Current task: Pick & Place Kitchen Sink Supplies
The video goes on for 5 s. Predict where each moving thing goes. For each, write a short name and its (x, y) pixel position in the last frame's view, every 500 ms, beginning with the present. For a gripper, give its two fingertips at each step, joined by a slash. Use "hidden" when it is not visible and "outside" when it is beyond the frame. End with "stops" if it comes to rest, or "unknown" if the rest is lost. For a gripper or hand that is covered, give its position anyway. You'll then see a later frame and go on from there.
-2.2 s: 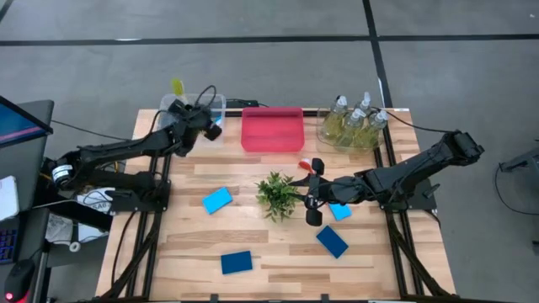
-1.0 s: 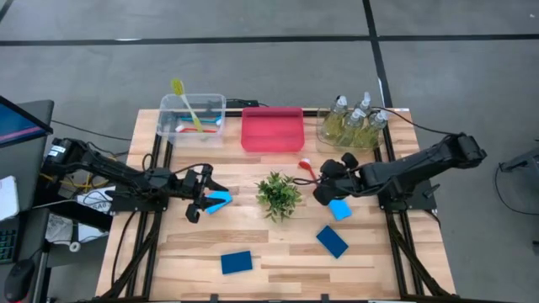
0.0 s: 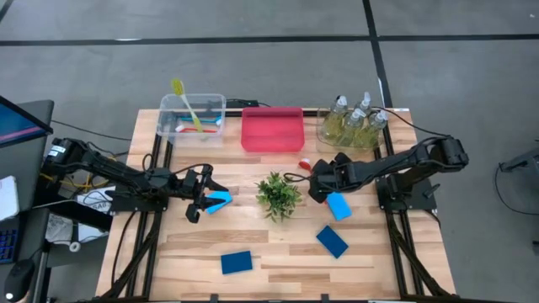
red dish brush with white bristles: (314, 179) (314, 180) (314, 180) (314, 180) (314, 180) (315, 180) (315, 180) (313, 175) (310, 168) (300, 148) (283, 166)
left gripper: (229, 190)/(227, 201) (229, 190)/(227, 201) (229, 190)/(227, 201) (229, 190)/(227, 201) (229, 190)/(227, 201) (229, 190)/(227, 201) (229, 190)/(227, 201) (229, 190)/(227, 201) (229, 190)/(227, 201) (228, 174)/(226, 185) (246, 161)/(245, 172)
right gripper: (324, 181)/(313, 190) (322, 183)/(311, 191) (320, 181)/(311, 188) (321, 180)/(310, 187) (320, 180)/(309, 186) (318, 181)/(311, 185) (317, 181)/(313, 184) (315, 175)/(312, 177) (312, 167)/(309, 170) (297, 147)/(296, 149) (280, 164)/(279, 168)

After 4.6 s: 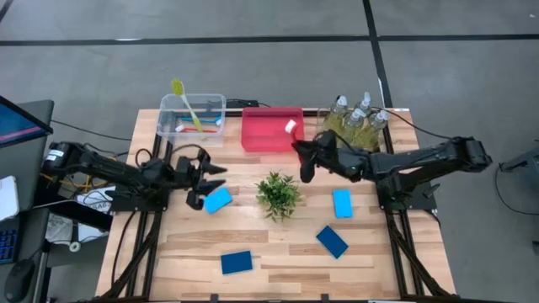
red dish brush with white bristles: (298, 144) (280, 172) (267, 179) (259, 184) (258, 187) (260, 187) (260, 187) (260, 188) (260, 189) (260, 191) (260, 194)
left gripper: (227, 170)/(226, 181) (251, 159)/(250, 170) (252, 173)/(251, 185) (251, 181)/(250, 193) stops
right gripper: (294, 142)/(292, 145) (277, 170)/(276, 173) (263, 178)/(262, 181) (255, 184)/(254, 187) (253, 187)/(253, 190) (253, 188)/(253, 190) (254, 188)/(253, 191) (254, 189)/(253, 191) (254, 189)/(253, 192) (254, 191)/(253, 194) (254, 194)/(253, 197)

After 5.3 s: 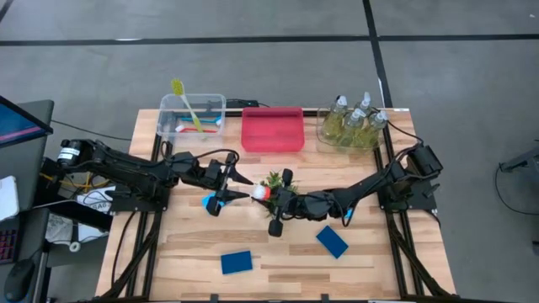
red dish brush with white bristles: (260, 196) (260, 197) (260, 196) (259, 196) (259, 195) (259, 194) (259, 194) (243, 174) (203, 125) (200, 107) (200, 110)
left gripper: (253, 184)/(250, 195) (262, 190)/(259, 202) (264, 189)/(261, 201) (263, 193)/(261, 200) (262, 195)/(261, 199) (262, 194)/(261, 198) (262, 194)/(261, 198) (246, 174)/(246, 177) (205, 124)/(208, 126) (198, 106)/(201, 108) (199, 109)/(202, 110)
right gripper: (253, 196)/(253, 199) (253, 197)/(253, 199) (253, 196)/(253, 199) (253, 196)/(253, 199) (254, 193)/(253, 199) (255, 186)/(252, 200) (261, 182)/(257, 200) (273, 181)/(269, 198) (283, 178)/(282, 196) stops

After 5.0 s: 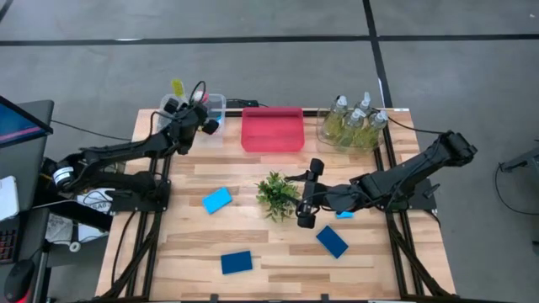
red dish brush with white bristles: (200, 110) (209, 120) stops
blue sponge: (217, 200) (217, 200) (217, 200) (217, 200) (217, 200) (217, 199) (218, 195) (219, 191) (226, 189) (238, 176) (239, 141)
left gripper: (199, 109)/(202, 110) (193, 110)/(208, 116) (216, 145)/(223, 154) (233, 181)/(232, 193) (227, 200)/(225, 211) (220, 200)/(220, 210) (217, 194)/(217, 206) (216, 193)/(217, 201) (224, 195)/(225, 199) (238, 182)/(239, 186) (239, 147)/(241, 150)
right gripper: (285, 178)/(285, 195) (285, 178)/(285, 195) (285, 190)/(283, 208) (285, 199)/(282, 218) stops

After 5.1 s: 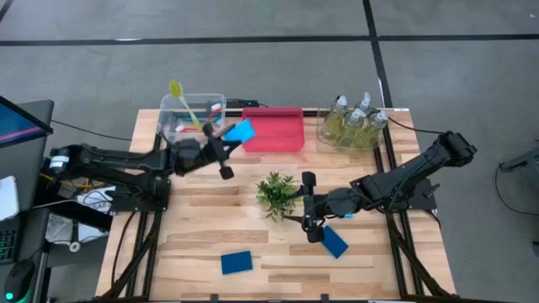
blue sponge: (239, 134) (252, 125) (256, 128) (256, 125) (256, 136) stops
left gripper: (239, 140)/(241, 143) (253, 130)/(255, 134) (258, 134)/(259, 137) (257, 127)/(259, 132) (256, 123)/(259, 134) (256, 128)/(257, 139) (252, 152)/(252, 162) (246, 188)/(245, 198) (244, 197)/(243, 206) stops
right gripper: (285, 199)/(282, 216) (281, 189)/(279, 208) (281, 189)/(279, 208) (281, 189)/(279, 208) (284, 188)/(281, 206) (295, 182)/(291, 199) (311, 186)/(308, 202) (330, 196)/(328, 212) (336, 197)/(334, 213) (339, 198)/(337, 211) (341, 202)/(340, 208)

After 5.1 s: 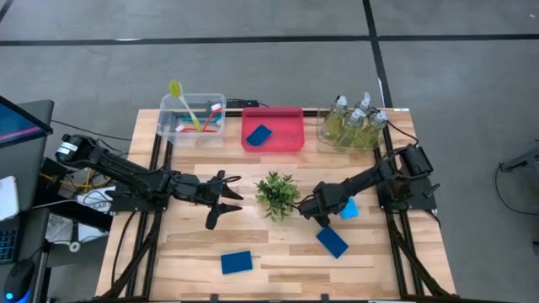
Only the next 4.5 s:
blue sponge: (346, 205) (341, 205) (319, 196) (305, 131) (292, 117) (288, 113) (287, 120) (286, 128) (283, 132) (278, 135)
right gripper: (341, 203)/(340, 208) (337, 203)/(336, 208) (318, 196)/(317, 200) (304, 136)/(302, 139) (291, 120)/(289, 124) (288, 114)/(286, 118) (289, 113)/(284, 121) (290, 112)/(282, 124) (305, 124)/(297, 136) (324, 138)/(316, 151)

